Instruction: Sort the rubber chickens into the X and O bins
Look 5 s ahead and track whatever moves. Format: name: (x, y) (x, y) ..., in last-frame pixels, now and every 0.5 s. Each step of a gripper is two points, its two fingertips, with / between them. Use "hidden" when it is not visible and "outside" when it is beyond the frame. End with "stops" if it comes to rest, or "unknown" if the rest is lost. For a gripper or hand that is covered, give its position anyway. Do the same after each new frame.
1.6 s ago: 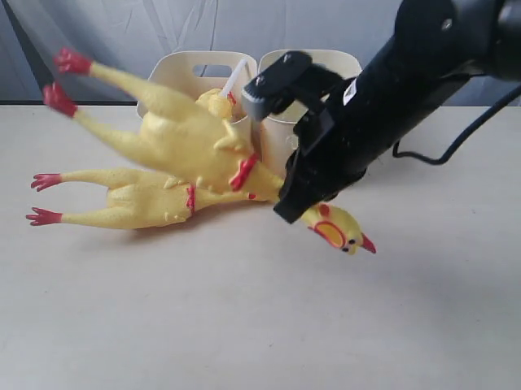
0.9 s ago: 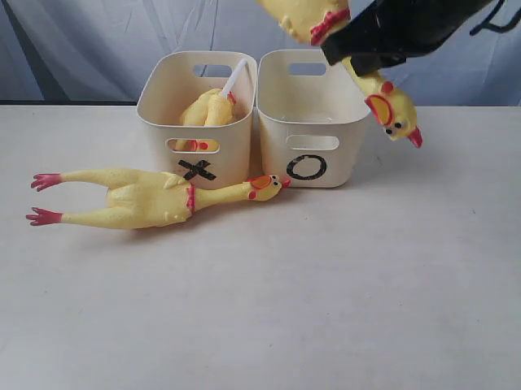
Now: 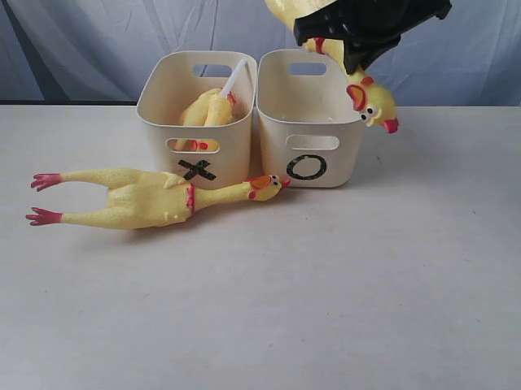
yellow rubber chicken: (318, 28) (320, 49) (322, 69) (324, 88) (326, 104) (328, 119) (329, 125) (329, 125) (329, 125) (329, 125) hidden
robot's right gripper: (349, 72)/(356, 70) (345, 94)/(352, 92) (346, 113)/(353, 112) (344, 122)/(351, 122) (334, 119)/(355, 117) (324, 98)/(366, 94) (300, 52)/(348, 44) (213, 57)/(260, 46) (223, 136)/(254, 102) (250, 199)/(262, 158) (230, 221)/(230, 180)

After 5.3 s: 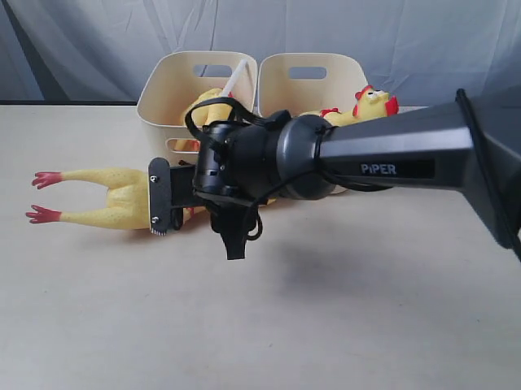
yellow rubber chicken: (151, 198) (151, 198) (151, 198) (151, 198) (151, 198) (152, 199) (156, 203) (155, 231) (138, 208) (151, 126) (313, 47)
robot's right gripper: (232, 218)/(229, 179) (242, 205)/(243, 168) (248, 214)/(246, 179) (246, 209)/(244, 175) (250, 217)/(246, 185) (252, 208)/(249, 191) (253, 193)/(251, 176) (258, 218)/(257, 202) (248, 230)/(250, 213) (284, 141)/(290, 124) (400, 30)/(413, 13)

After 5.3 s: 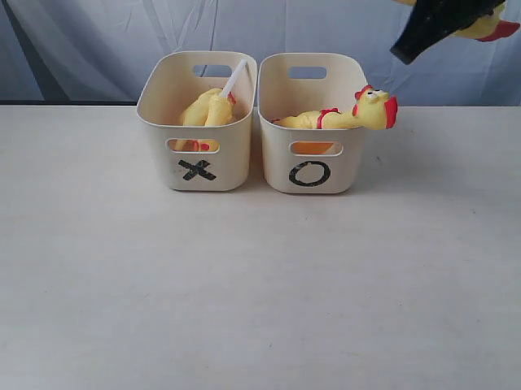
yellow rubber chicken: (411, 0) (360, 2) (340, 15) (362, 18) (359, 48) (358, 66) (359, 68) (359, 70) (359, 70) (366, 84) (368, 78)
robot's right gripper: (431, 21)/(445, 4) (433, 24)/(445, 9) (411, 37)/(422, 24) (428, 55)/(440, 44) (422, 92)/(432, 81) (422, 93)/(432, 83) (429, 93)/(440, 83) (424, 98)/(435, 88) (424, 98)/(434, 88) (421, 100)/(441, 80) (423, 86)/(443, 64)

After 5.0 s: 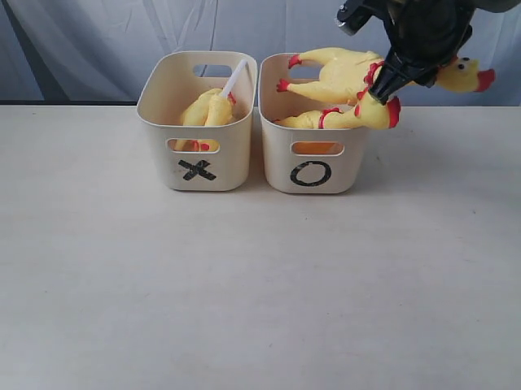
robot's right gripper: (423, 86)/(443, 64) (405, 75)/(434, 40) (422, 23)/outside outside outside outside outside outside outside outside outside

